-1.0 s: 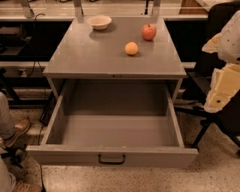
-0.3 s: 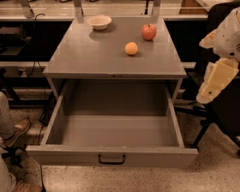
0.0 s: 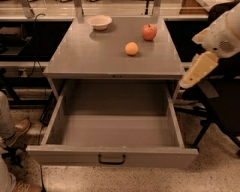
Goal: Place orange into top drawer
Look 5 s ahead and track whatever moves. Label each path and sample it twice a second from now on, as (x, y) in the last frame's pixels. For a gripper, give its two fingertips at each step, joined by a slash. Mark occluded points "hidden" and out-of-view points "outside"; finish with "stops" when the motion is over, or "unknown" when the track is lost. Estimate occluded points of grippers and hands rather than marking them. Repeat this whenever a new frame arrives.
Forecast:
orange: (131, 49) (131, 49) (131, 49) (131, 49) (131, 49) (131, 49) (131, 49) (131, 49) (131, 48) (138, 51) (145, 54)
robot gripper: (183, 85)/(194, 40) (173, 75)/(190, 34) (168, 72)/(188, 32) (155, 65)/(177, 32) (142, 61)/(164, 34) (130, 59)/(150, 36) (123, 57)/(143, 37) (124, 54)/(138, 40) (126, 51)/(134, 44) (133, 55)/(140, 46) (140, 59)/(147, 49)

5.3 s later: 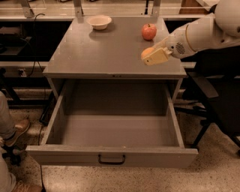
orange: (149, 56) (149, 63) (148, 70) (136, 86) (125, 103) (118, 105) (112, 107) (109, 109) (106, 111) stops
robot gripper: (145, 62)/(151, 51) (144, 69)/(150, 58) (144, 76)/(150, 65) (132, 92)/(138, 82) (120, 107)/(126, 98) (113, 109)/(120, 101) (107, 110)/(114, 102) (104, 113)/(111, 105) (102, 114)/(108, 107) (101, 117)/(115, 103) (105, 120)/(123, 100)

